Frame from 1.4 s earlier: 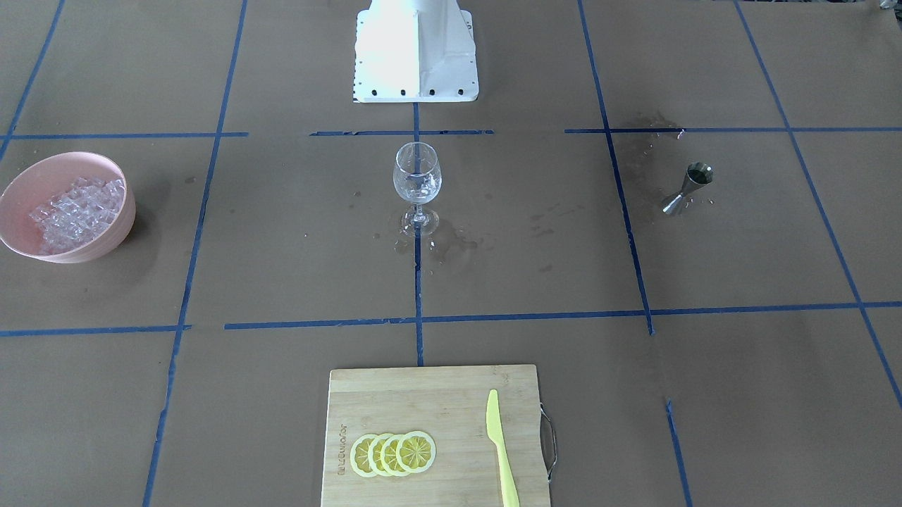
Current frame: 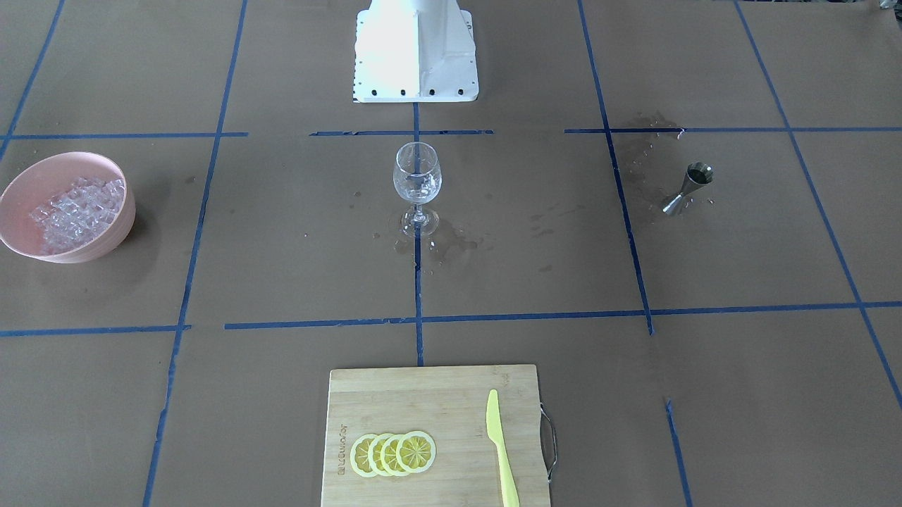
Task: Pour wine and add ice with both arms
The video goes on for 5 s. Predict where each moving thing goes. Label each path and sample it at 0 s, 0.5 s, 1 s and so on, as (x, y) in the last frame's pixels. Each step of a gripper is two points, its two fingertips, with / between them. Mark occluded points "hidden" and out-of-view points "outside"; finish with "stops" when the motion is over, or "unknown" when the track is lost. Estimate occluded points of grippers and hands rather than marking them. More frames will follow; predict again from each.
robot's left gripper: outside outside/(850, 188) (834, 210)/(782, 190) (773, 168)/(730, 145) (727, 160)/(687, 139) (701, 163)/(661, 149) (700, 168)/(659, 156) (707, 179)/(663, 171) (713, 187)/(667, 182) (711, 196)/(671, 193) (703, 200)/(672, 198)

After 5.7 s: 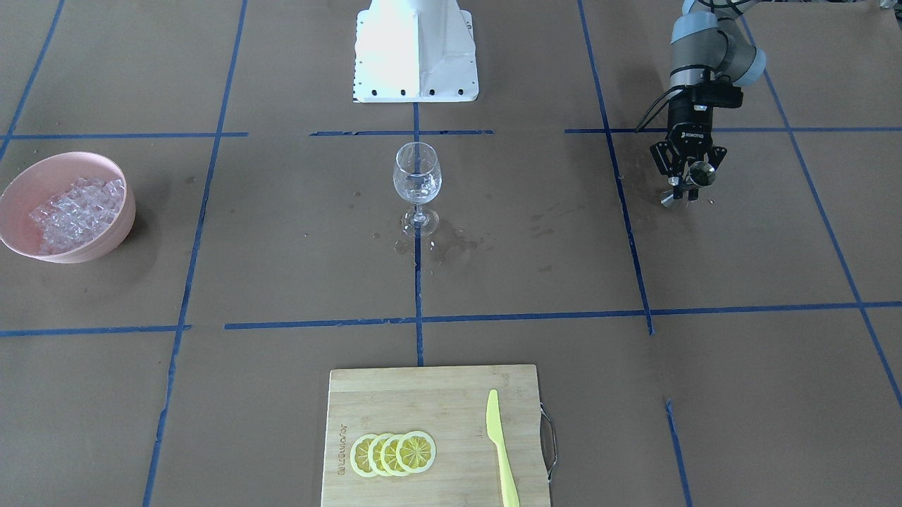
steel jigger: (689, 184) (659, 168) (628, 151) (588, 143) (540, 143) (508, 142) (485, 142) (465, 143) (458, 144) stops
robot's left gripper: (691, 200)/(679, 199) (657, 178)/(646, 174) (624, 168)/(613, 162) (584, 159)/(571, 154) (532, 163)/(519, 158) (496, 166)/(484, 161) (478, 165)/(467, 160) (468, 166)/(459, 163) (462, 165)/(456, 162) stops

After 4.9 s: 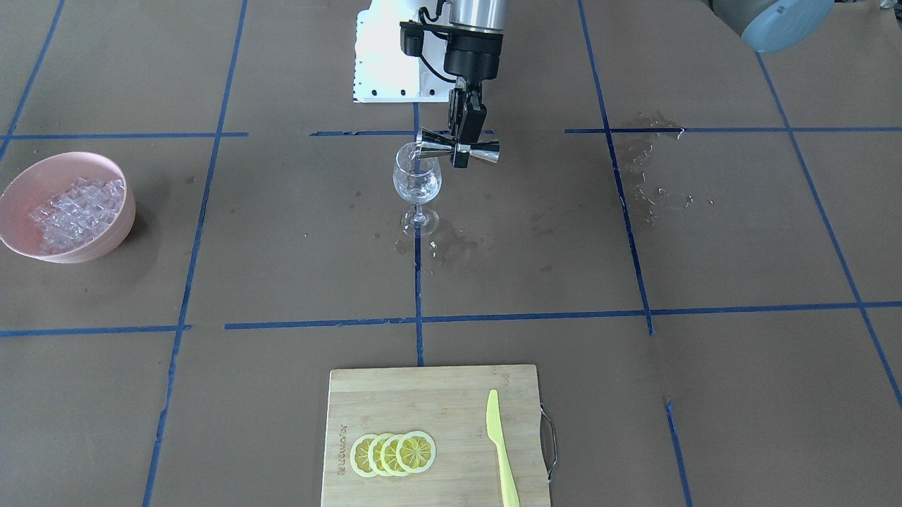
steel jigger: (457, 146) (457, 146) (462, 146) (477, 150) (530, 162) (599, 178) (665, 189) (700, 184) (705, 177) stops
robot's left gripper: (460, 166)/(458, 162) (460, 164)/(460, 160) (461, 163)/(462, 158) (480, 167)/(476, 163) (523, 183)/(512, 180) (590, 198)/(578, 197) (667, 207)/(655, 205) (698, 201)/(687, 200) (703, 193)/(692, 192) stops

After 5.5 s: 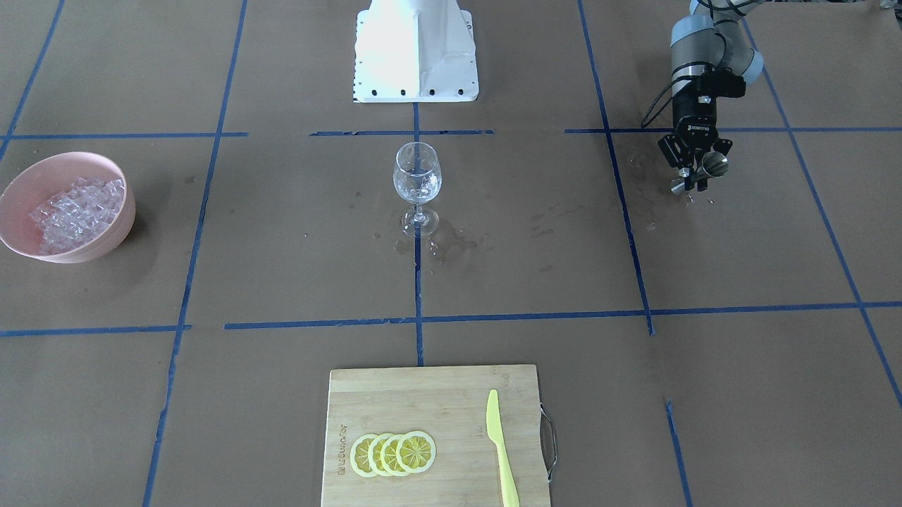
robot's left gripper: (701, 190)/(690, 189) (699, 190)/(686, 188) (700, 189)/(680, 187) (709, 186)/(665, 181) (709, 183)/(664, 176) (742, 160)/(696, 148) (785, 149)/(742, 129) (817, 162)/(774, 139) (857, 171)/(809, 151) (865, 176)/(816, 157) (865, 176)/(816, 158)
robot's right gripper: outside outside outside outside outside outside (3, 212)/outside (61, 216)/(10, 222) (86, 218)/(36, 215) (91, 213)/(47, 205) (89, 209)/(55, 200)

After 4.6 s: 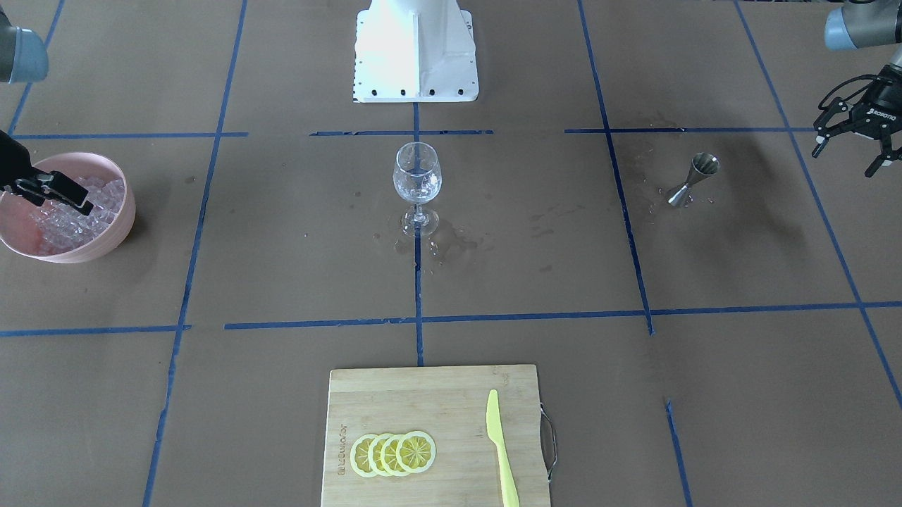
clear ice cube: (73, 206) (73, 203) (72, 200) (113, 198) (174, 193) (288, 175) (370, 155) (405, 145) (409, 159) (414, 173) (417, 184)
robot's left gripper: (865, 176)/(816, 158) (865, 176)/(816, 158) (865, 176)/(816, 157) (853, 180)/(807, 161) (864, 204)/(816, 190) (889, 217)/(835, 204) outside outside outside outside outside
robot's right gripper: (92, 212)/(50, 202) (86, 209)/(59, 201) (84, 206)/(71, 203) (98, 198)/(85, 197) (188, 201)/(176, 200) (311, 187)/(298, 186) (390, 158)/(376, 157) (420, 149)/(406, 148) (428, 150)/(405, 149) (381, 159)/(335, 153) (249, 194)/(200, 185)

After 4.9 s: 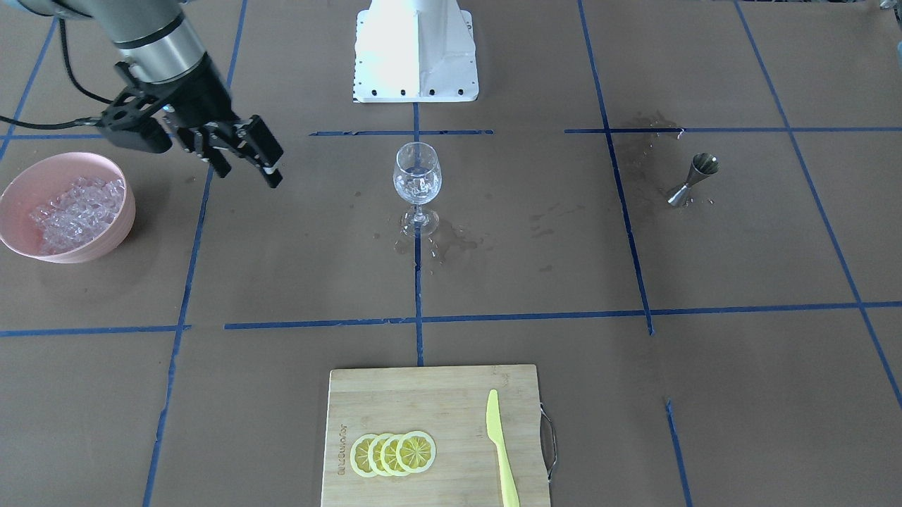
robot's right gripper: (275, 188)/(228, 179) (130, 219)/(73, 213) outside outside outside outside outside outside outside stops

